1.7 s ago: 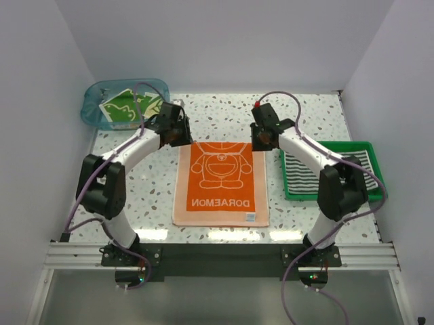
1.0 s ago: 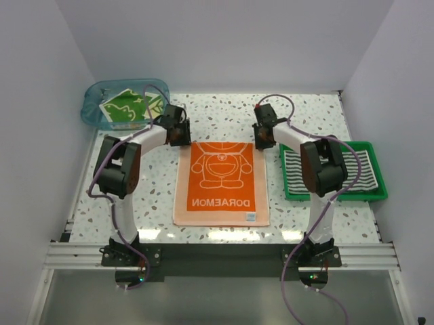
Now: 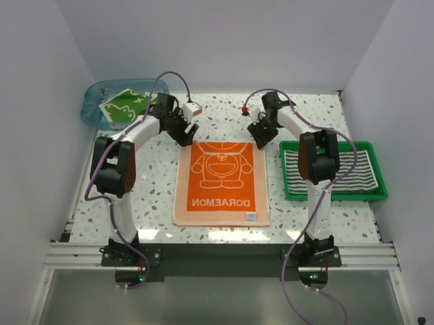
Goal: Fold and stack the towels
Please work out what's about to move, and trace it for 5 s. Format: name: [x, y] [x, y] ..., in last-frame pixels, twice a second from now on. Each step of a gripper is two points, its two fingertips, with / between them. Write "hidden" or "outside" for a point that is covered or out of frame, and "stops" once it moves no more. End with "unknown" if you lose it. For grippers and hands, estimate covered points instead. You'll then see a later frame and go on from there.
orange Doraemon towel: [221, 183] [221, 183] [222, 183] [222, 183] [221, 183] [222, 180] [222, 172] [222, 177] [222, 186] [222, 190] [222, 192]
robot's left gripper: [182, 132]/[192, 143] [183, 136]/[192, 146] [184, 139]/[191, 146] [187, 142]/[191, 147] [186, 143]/[188, 146] [186, 143]/[186, 143] [181, 133]/[181, 133] [180, 146]/[180, 146] [178, 171]/[178, 171] [178, 186]/[178, 186] [178, 193]/[178, 193]
robot's right gripper: [259, 148]/[264, 143] [257, 146]/[261, 143] [260, 146]/[260, 146] [260, 147]/[260, 147] [260, 146]/[260, 146] [260, 145]/[260, 145] [259, 127]/[259, 127] [266, 143]/[266, 143] [268, 173]/[268, 173] [269, 193]/[269, 193] [268, 198]/[268, 198]

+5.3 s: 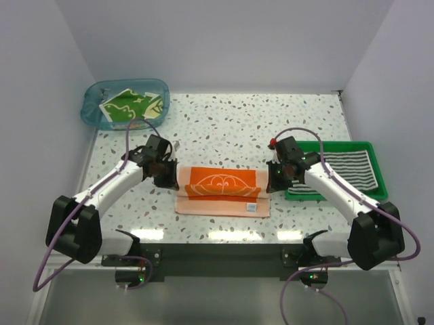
orange Doraemon towel: [222, 192] [222, 194] [223, 195] [223, 195] [223, 197] [215, 190] [208, 182] stops
robot's left gripper: [177, 188]/[177, 188] [176, 194]/[176, 194] [169, 203]/[178, 203] [181, 182]/[190, 182] [184, 212]/[189, 211] [178, 206]/[180, 205] [164, 192]/[166, 191] [161, 191]/[165, 190] [151, 162]/[173, 160] [222, 177]/[238, 195] [240, 193]/[247, 209]
robot's right gripper: [269, 191]/[269, 191] [268, 198]/[268, 198] [267, 207]/[271, 207] [265, 198]/[271, 198] [255, 214]/[259, 214] [251, 215]/[255, 215] [241, 195]/[245, 195] [249, 197]/[250, 197] [248, 169]/[270, 168] [286, 162]/[310, 167] [289, 176]/[312, 182]

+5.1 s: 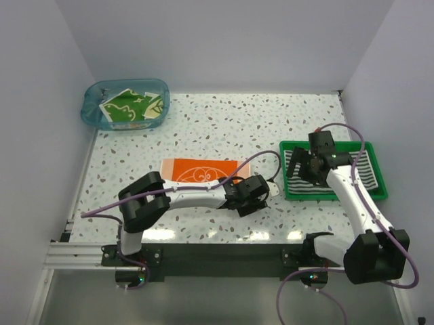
orange Doraemon towel: [205, 181] [206, 181] [203, 181] [195, 179] [197, 179] [199, 179] [213, 182] [278, 170] [301, 166] [313, 166] [324, 166]
robot's left gripper: [240, 193]/[247, 208] [244, 192]/[249, 204] [241, 193]/[241, 193] [234, 186]/[234, 186] [235, 184]/[235, 184] [235, 182]/[238, 185] [218, 160]/[237, 173] [168, 153]/[190, 159] [159, 157]/[183, 161] stops
robot's right gripper: [289, 176]/[313, 183] [286, 180]/[309, 187] [274, 172]/[294, 180] [243, 164]/[260, 175] [227, 169]/[242, 180] [230, 176]/[231, 177] [248, 172]/[248, 172] [317, 155]/[317, 155] [345, 151]/[345, 151] [353, 151]/[354, 151] [359, 152]/[360, 152]

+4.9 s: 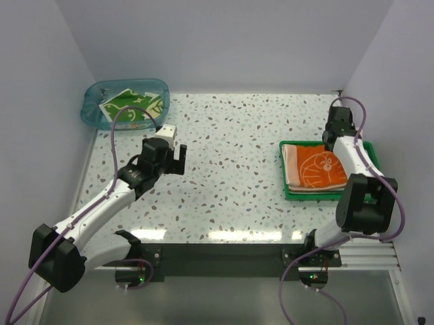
green patterned towel: [131, 106] [131, 106] [131, 106] [131, 106] [131, 106] [131, 106] [133, 105] [144, 96] [222, 129] [216, 185] [216, 188]
robot's left gripper: [159, 157]/[183, 162] [159, 157]/[183, 162] [158, 157]/[182, 161] [159, 158]/[182, 163] [147, 127]/[170, 124] [134, 111]/[153, 104] [151, 114]/[155, 113] [147, 85]/[147, 85] [202, 115]/[203, 115] [196, 172]/[211, 180] [184, 183]/[195, 183]
robot's right gripper: [359, 152]/[359, 152] [363, 154]/[363, 154] [362, 157]/[363, 157] [360, 149]/[380, 149] [283, 141]/[308, 142] [252, 163]/[273, 159] [252, 166]/[273, 160] [255, 162]/[276, 155] [259, 141]/[282, 133] [250, 153]/[268, 146] [233, 175]/[237, 173]

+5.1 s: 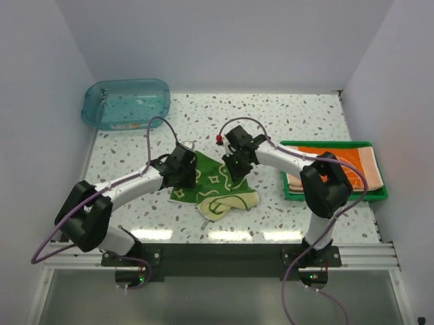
green patterned towel: [216, 188] [218, 192] [225, 193] stops
robot's left gripper: [184, 183]/[194, 184] [193, 174]/[204, 175] [190, 162]/[206, 164] [177, 174]/[191, 172] [181, 175]/[192, 173] [188, 171]/[192, 171] [190, 169]/[190, 169] [186, 162]/[199, 162] stops
robot's right gripper: [234, 181]/[235, 180] [245, 214]/[248, 213] [236, 182]/[248, 177] [236, 160]/[247, 156] [230, 160]/[241, 157] [229, 159]/[233, 158] [241, 159]/[241, 159] [245, 160]/[255, 157] [241, 153]/[250, 149] [241, 153]/[248, 148] [239, 151]/[244, 148]

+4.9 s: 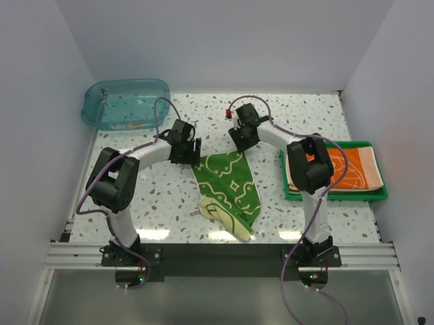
green patterned towel: [227, 192] [227, 191] [227, 191] [227, 190] [222, 167] [213, 96] [217, 127] [221, 145] [218, 151] [217, 164] [217, 169]
robot's left gripper: [184, 162]/[199, 163] [186, 159]/[198, 160] [187, 159]/[195, 160] [196, 161]/[196, 161] [190, 125]/[190, 125] [176, 70]/[176, 70] [175, 88]/[175, 88] [182, 82]/[182, 82] [188, 104]/[188, 104] [187, 147]/[187, 147] [188, 175]/[188, 175]
robot's right gripper: [239, 151]/[245, 148] [240, 150]/[240, 150] [241, 150]/[241, 150] [242, 150]/[242, 150] [240, 125]/[240, 125] [253, 72]/[253, 72] [267, 93]/[267, 93] [252, 80]/[252, 80] [243, 102]/[243, 102] [247, 142]/[247, 142] [246, 179]/[246, 179]

